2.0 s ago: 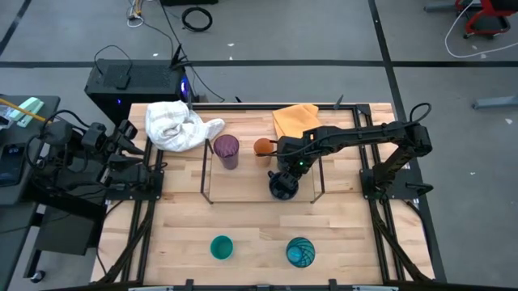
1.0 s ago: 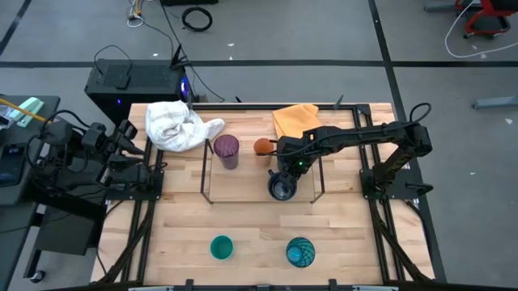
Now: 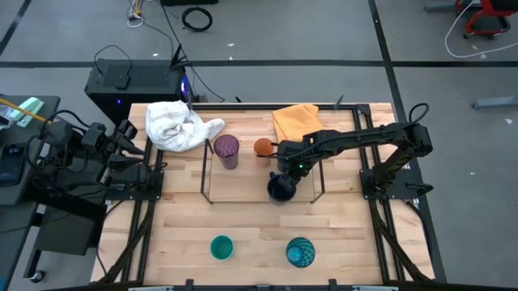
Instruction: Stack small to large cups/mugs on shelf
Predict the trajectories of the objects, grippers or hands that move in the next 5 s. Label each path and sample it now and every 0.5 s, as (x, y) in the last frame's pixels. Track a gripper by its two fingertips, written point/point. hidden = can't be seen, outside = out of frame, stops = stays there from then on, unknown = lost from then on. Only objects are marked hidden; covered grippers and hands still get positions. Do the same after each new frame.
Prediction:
robot's right gripper: (287, 182)/(291, 178) (287, 180)/(291, 177) (283, 181)/(287, 177) (281, 180)/(285, 176) (280, 179)/(285, 174) (277, 173)/(283, 168) (274, 181)/(279, 175) (273, 186)/(277, 181) (278, 186)/(280, 184) (281, 186)/(281, 186) (284, 184)/(285, 184)

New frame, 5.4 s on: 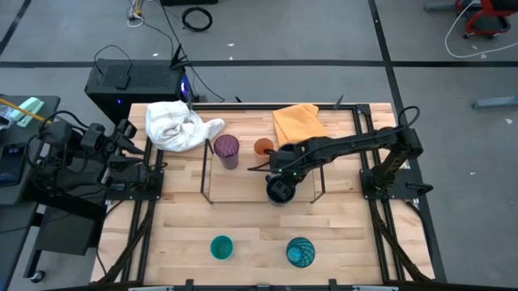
robot's left gripper: (145, 154)/(143, 160) (145, 154)/(142, 160) (145, 154)/(142, 160) (145, 154)/(143, 160) (145, 154)/(142, 160) (145, 154)/(142, 160) (145, 154)/(142, 160) (145, 154)/(142, 160) (145, 154)/(142, 160) (165, 161)/(162, 166) (189, 166)/(186, 170)
robot's right gripper: (285, 183)/(286, 183) (286, 183)/(286, 183) (288, 181)/(288, 180) (291, 178)/(291, 178) (292, 178)/(293, 178) (288, 181)/(289, 179) (286, 181)/(290, 176) (249, 199)/(252, 194) (267, 252)/(268, 245) (291, 237)/(295, 231) (318, 234)/(322, 228)

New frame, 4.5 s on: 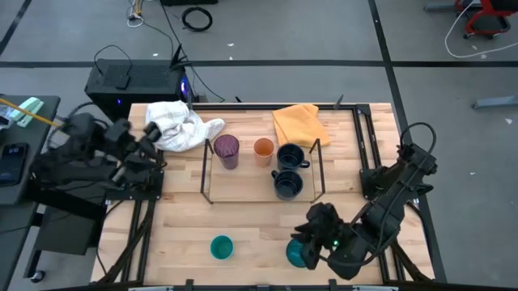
robot's left gripper: (165, 161)/(162, 166) (189, 166)/(186, 170) (188, 166)/(185, 170) (187, 171)/(183, 175) (192, 201)/(188, 205) (210, 219)/(206, 222) (218, 232)/(215, 235) (225, 225)/(223, 226) (229, 227)/(226, 234) (230, 231)/(225, 243) (233, 233)/(229, 243)
robot's right gripper: (291, 237)/(295, 231) (318, 234)/(322, 228) (313, 248)/(318, 241) (282, 233)/(287, 225) (279, 220)/(284, 213) (275, 209)/(279, 201) (289, 192)/(293, 185) (295, 194)/(299, 186) (300, 197)/(304, 189) stops

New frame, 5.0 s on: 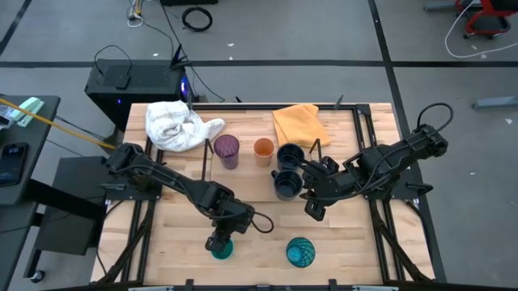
small teal cup: (222, 247) (222, 247) (223, 246) (226, 247) (247, 214) (251, 191) (250, 187) (248, 183) (256, 177) stops
robot's left gripper: (233, 233)/(229, 243) (233, 234)/(229, 243) (233, 235)/(231, 240) (233, 234)/(233, 234) (251, 201)/(251, 201) (254, 177)/(254, 177) (252, 169)/(252, 169) (252, 171)/(252, 171) (260, 164)/(260, 164) stops
robot's right gripper: (300, 197)/(304, 188) (300, 197)/(304, 188) (300, 197)/(304, 188) (302, 195)/(306, 187) (308, 198)/(312, 190) (314, 207)/(318, 199) stops

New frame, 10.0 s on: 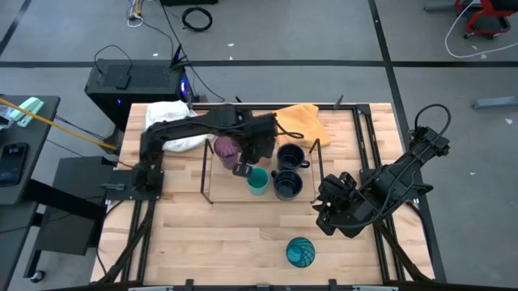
robot's left gripper: (260, 157)/(258, 162) (259, 169)/(258, 174) (246, 212)/(243, 216) (259, 239)/(258, 240) (271, 179)/(271, 180) (268, 184)/(267, 185) (265, 186)/(264, 188) (280, 219)/(279, 222) (286, 240)/(283, 243) (295, 232)/(288, 240) (287, 240)/(276, 247)
robot's right gripper: (313, 208)/(318, 200) (313, 207)/(318, 199) (310, 196)/(315, 189) (303, 177)/(310, 171) (318, 229)/(320, 219) (320, 242)/(322, 233) (322, 250)/(325, 241) (333, 256)/(336, 247) (332, 252)/(335, 243) stops

